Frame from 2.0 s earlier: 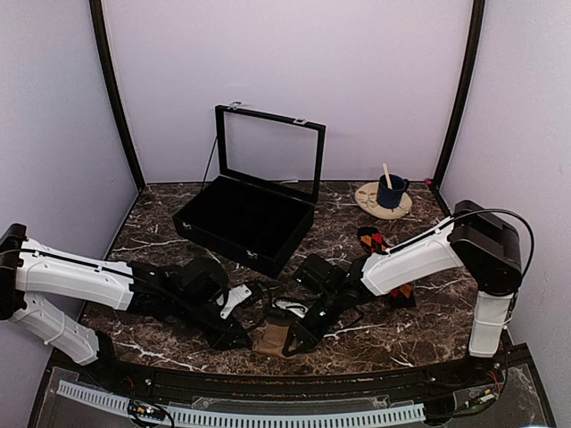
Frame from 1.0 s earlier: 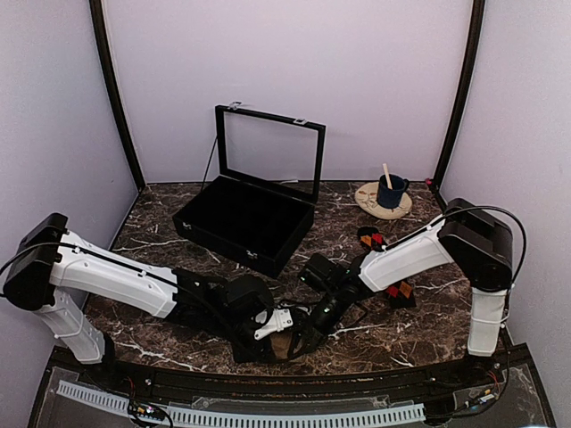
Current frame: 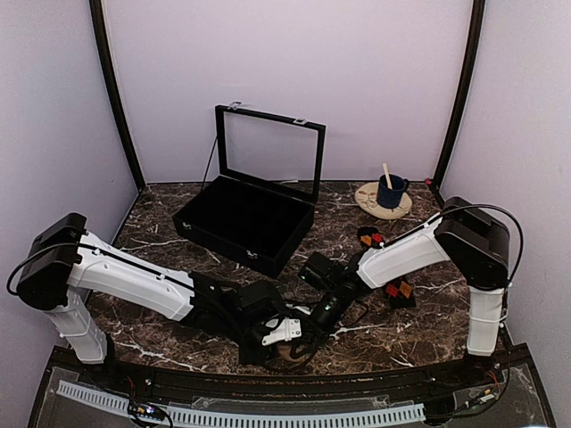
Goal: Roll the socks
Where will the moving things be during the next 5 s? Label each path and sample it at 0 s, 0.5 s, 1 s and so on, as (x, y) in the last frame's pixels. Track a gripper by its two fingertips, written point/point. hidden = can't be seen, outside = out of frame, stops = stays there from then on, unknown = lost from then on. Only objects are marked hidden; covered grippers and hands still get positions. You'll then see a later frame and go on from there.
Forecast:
left gripper: (270, 363)/(277, 358) (274, 363)/(282, 358) (277, 357)/(284, 355) (280, 355)/(285, 353) (280, 352)/(284, 350) (280, 348)/(284, 346) (280, 348)/(284, 345) (280, 347)/(284, 345) (280, 347)/(285, 344) (279, 345)/(284, 342) (275, 331)/(280, 328)
right gripper: (292, 355)/(296, 358) (294, 353)/(299, 356) (306, 337)/(311, 341) (318, 331)/(324, 334) (330, 323)/(338, 328) (325, 332)/(334, 340) (314, 349)/(323, 357) (307, 350)/(316, 358) (302, 351)/(310, 359) stops

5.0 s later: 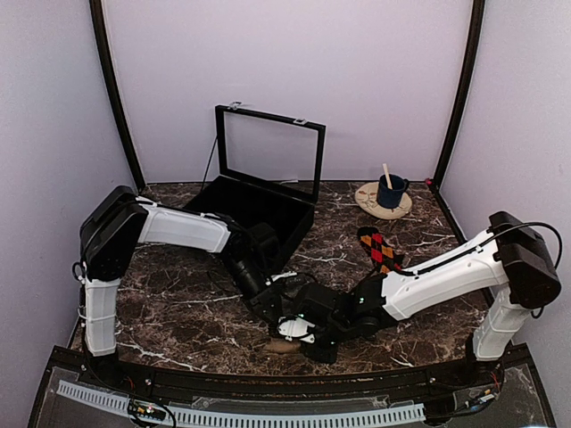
left gripper: (276, 332)/(281, 329) (262, 324)/(268, 320) (262, 329)/(267, 326) (265, 345)/(271, 340) (271, 355)/(280, 348) (277, 358)/(286, 351) (280, 359)/(289, 354) (280, 360)/(290, 355) (278, 356)/(288, 351) (285, 351)/(291, 347) (285, 351)/(290, 347)
right gripper: (301, 350)/(310, 358) (301, 348)/(306, 352) (300, 346)/(304, 349) (303, 342)/(307, 345) (305, 342)/(310, 345) (306, 342)/(310, 345) (306, 342)/(310, 345) (306, 342)/(310, 345) (306, 342)/(310, 345) (309, 332)/(315, 335) (320, 321)/(327, 325)

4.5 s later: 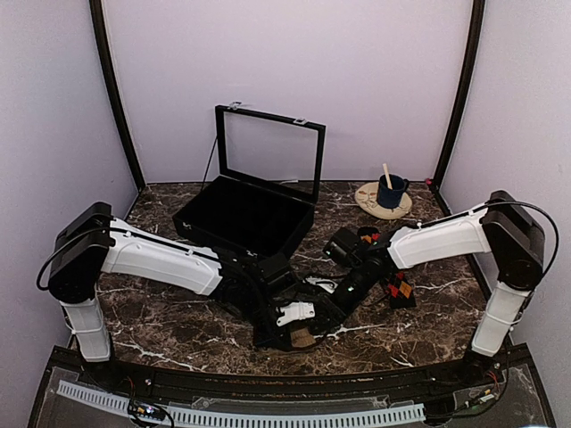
brown sock: (295, 340) (293, 342) (290, 345) (289, 346) (286, 345) (282, 346) hidden hidden hidden hidden hidden
left gripper: (285, 350)/(292, 347) (285, 351)/(290, 347) (284, 351)/(289, 348) (283, 351)/(288, 348) (281, 350)/(285, 347) (277, 349)/(282, 345) (276, 348)/(281, 345) (275, 347)/(280, 344) (274, 346)/(279, 343) (272, 344)/(277, 341) (269, 343)/(274, 339)
right gripper: (310, 331)/(316, 334) (321, 320)/(327, 325) (332, 310)/(339, 315) (336, 315)/(343, 321) (325, 339)/(333, 346) (307, 354)/(317, 362) (297, 359)/(307, 367) (294, 359)/(304, 367) (291, 359)/(301, 367) (288, 357)/(300, 365) (286, 354)/(298, 361)

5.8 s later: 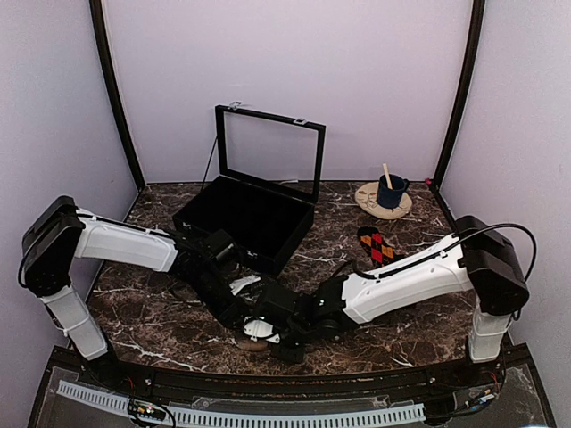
left gripper: (247, 332)/(253, 327) (229, 318)/(234, 314) (212, 304)/(217, 299) (216, 315)/(222, 307) (227, 333)/(234, 324) (242, 353)/(251, 342) (246, 360)/(258, 349) (248, 362)/(262, 353) (248, 364)/(264, 355) stops
right gripper: (269, 351)/(278, 358) (263, 347)/(270, 353) (261, 346)/(266, 350) (262, 345)/(266, 348) (263, 343)/(267, 346) (263, 343)/(268, 346) (264, 342)/(268, 346) (264, 342)/(268, 345) stops

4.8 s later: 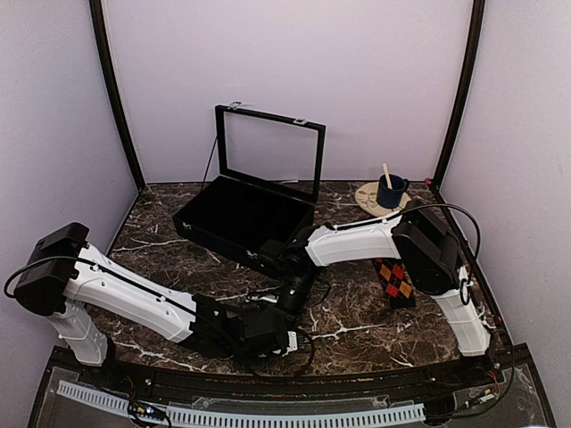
brown sock: hidden hidden hidden (284, 342) (282, 340) (272, 321) (251, 273) (223, 205) (222, 193) hidden hidden
left gripper: (248, 364)/(266, 357) (250, 365)/(266, 363) (260, 359)/(274, 354) (273, 355)/(283, 351) (278, 353)/(282, 347) (270, 334)/(274, 327) (250, 284)/(257, 277) (219, 221)/(227, 210) (217, 220)/(226, 209) (212, 228)/(222, 222) (212, 234)/(222, 230)
right gripper: (267, 342)/(271, 344) (270, 340)/(276, 342) (282, 334)/(288, 336) (294, 330)/(301, 333) (292, 321)/(299, 325) (293, 316)/(300, 320) (300, 311)/(305, 314) (300, 304)/(305, 307) (299, 291)/(303, 294) stops

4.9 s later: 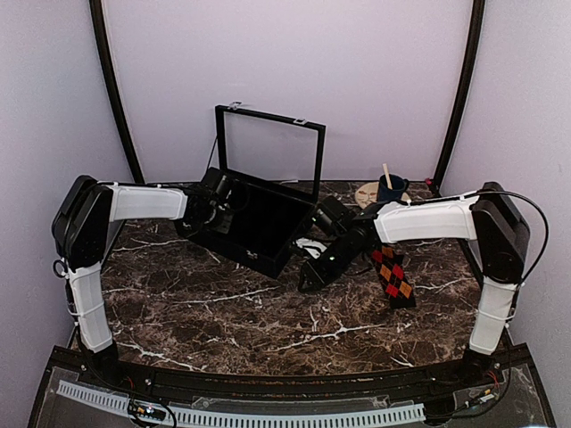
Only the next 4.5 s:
brown sock: hidden hidden (218, 231) (219, 230) (219, 230) (217, 232) (208, 240) (205, 246) stops
black case with glass lid: (248, 205) (248, 205) (248, 205) (248, 205) (248, 205) (247, 206) (239, 213) (234, 216) stops
left gripper: (211, 234)/(222, 230) (212, 234)/(223, 231) (210, 234)/(225, 227) (205, 233)/(222, 226) (203, 233)/(220, 225) (201, 233)/(217, 226) (197, 240)/(212, 235) (196, 245)/(209, 240) stops

